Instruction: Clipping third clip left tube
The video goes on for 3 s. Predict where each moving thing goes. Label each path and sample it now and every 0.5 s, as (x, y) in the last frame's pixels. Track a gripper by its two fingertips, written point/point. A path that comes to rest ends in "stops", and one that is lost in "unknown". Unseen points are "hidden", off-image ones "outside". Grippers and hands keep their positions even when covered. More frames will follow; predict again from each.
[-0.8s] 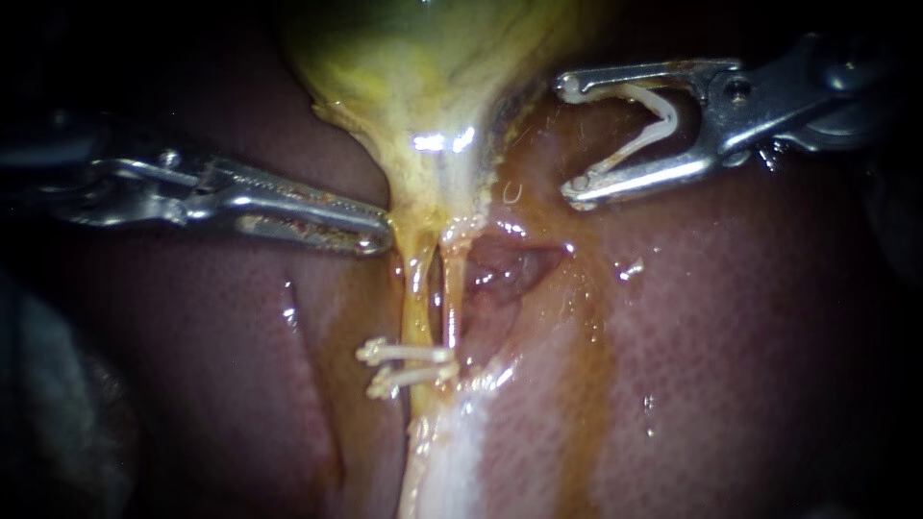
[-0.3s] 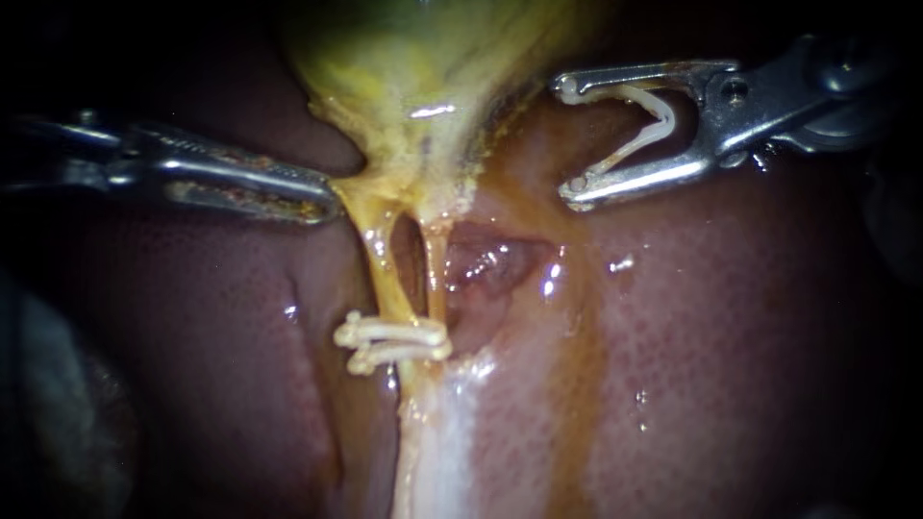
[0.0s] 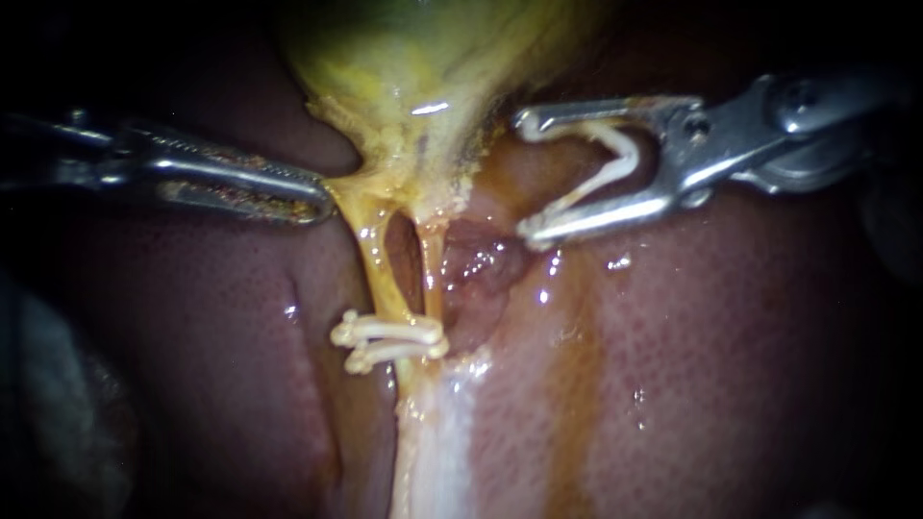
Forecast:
white surgical clip: (583, 173) (450, 303) (418, 289) (387, 275) (355, 261) (356, 250) (357, 240)
right gripper: (516, 124)/(521, 234) (395, 259)/(388, 359) (363, 247)/(354, 341) (332, 235)/(320, 322) (300, 222)/(286, 304) (298, 229)/(291, 281) (296, 235)/(296, 257)

